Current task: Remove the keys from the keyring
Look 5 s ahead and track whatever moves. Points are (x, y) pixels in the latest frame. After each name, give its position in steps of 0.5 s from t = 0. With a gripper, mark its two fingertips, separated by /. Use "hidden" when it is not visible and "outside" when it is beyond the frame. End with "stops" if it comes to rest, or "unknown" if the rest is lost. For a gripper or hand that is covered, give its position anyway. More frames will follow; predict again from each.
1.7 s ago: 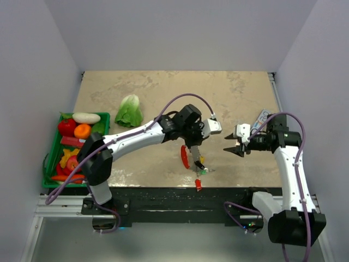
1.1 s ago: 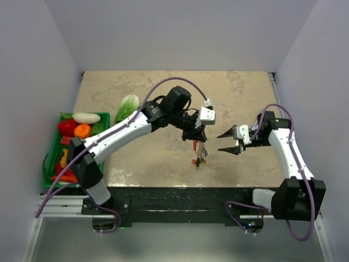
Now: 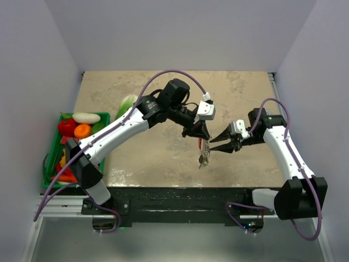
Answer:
robot's right gripper: (210, 149)/(209, 142) (209, 148)/(208, 144) (209, 147)/(208, 142) (208, 144)/(208, 143) (208, 144)/(208, 144) (211, 143)/(211, 143) (213, 141)/(213, 141) stops

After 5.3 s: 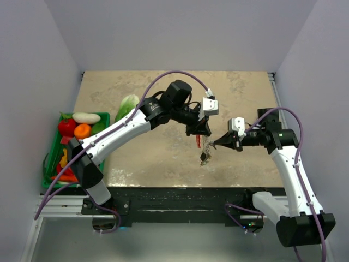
robot's right gripper: (214, 142)/(214, 142) (215, 143)/(215, 143) (215, 142)/(215, 142) (215, 143)/(215, 143) (212, 142)/(212, 142) (211, 147)/(211, 142) (211, 152)/(210, 141) (209, 150)/(209, 140) (207, 150)/(207, 142) (207, 147)/(207, 145) (212, 143)/(212, 143)

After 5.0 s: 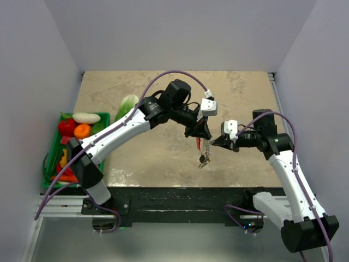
keyring with red handle and keys: (204, 151) (207, 151) (209, 151) (214, 148) (217, 144) (221, 140) (219, 137) stops
robot's left gripper: (210, 137)/(210, 137) (209, 131)/(209, 135) (209, 129)/(209, 137) (215, 137)/(214, 146) (226, 141)/(224, 151) (226, 139)/(226, 145) (215, 132)/(215, 134) (219, 136)/(219, 139) (225, 139)/(224, 142) (222, 133)/(223, 136) (221, 133)/(221, 136)
robot's right gripper: (212, 143)/(212, 142) (216, 143)/(216, 143) (219, 143)/(219, 142) (221, 135)/(221, 135) (223, 131)/(223, 130) (225, 130)/(225, 129) (225, 127)/(226, 126) (226, 123)/(226, 123) stops

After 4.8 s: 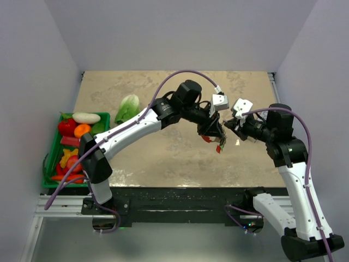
robot's left gripper: (222, 133)/(222, 136) (220, 132)/(220, 135) (219, 130)/(219, 133) (219, 129)/(219, 132) (219, 127)/(219, 130) (219, 125)/(220, 130) (221, 123)/(222, 129) (221, 122)/(223, 127) (222, 124)/(222, 124) (221, 123)/(221, 123) (219, 121)/(219, 121)

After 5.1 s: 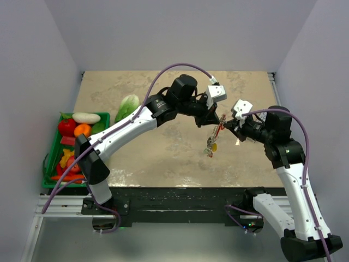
keyring with red handle and keys: (215, 135) (215, 134) (214, 132) (211, 133) (213, 132) (216, 130) (219, 132) (224, 136) (221, 136) (217, 132) (218, 132)
robot's left gripper: (219, 122)/(219, 122) (218, 121)/(218, 121) (218, 119)/(218, 119) (217, 118)/(217, 118) (216, 118)/(216, 118) (213, 109)/(215, 115) (216, 112)/(218, 119) (226, 131)/(226, 139) (222, 122)/(224, 129) (221, 120)/(223, 127) (223, 124)/(223, 124)

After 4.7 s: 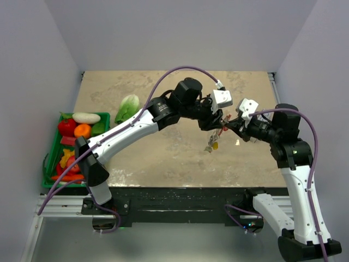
keyring with red handle and keys: (218, 133) (218, 132) (218, 131) (215, 133) (213, 135) (213, 136) (205, 135) (208, 135) (210, 134) stops
robot's left gripper: (221, 120)/(223, 126) (223, 124)/(223, 124) (220, 120)/(220, 120) (218, 119)/(218, 119) (217, 119)/(217, 119) (217, 119)/(217, 119) (215, 120)/(215, 120) (215, 118)/(215, 118) stops
robot's right gripper: (226, 123)/(227, 123) (227, 123)/(227, 123) (229, 123)/(229, 123) (226, 125)/(226, 124) (222, 128)/(223, 127) (219, 128)/(220, 127) (214, 129)/(214, 128) (214, 127)/(214, 127) (217, 125)/(217, 125) (218, 125)/(218, 124) (221, 123)/(221, 123)

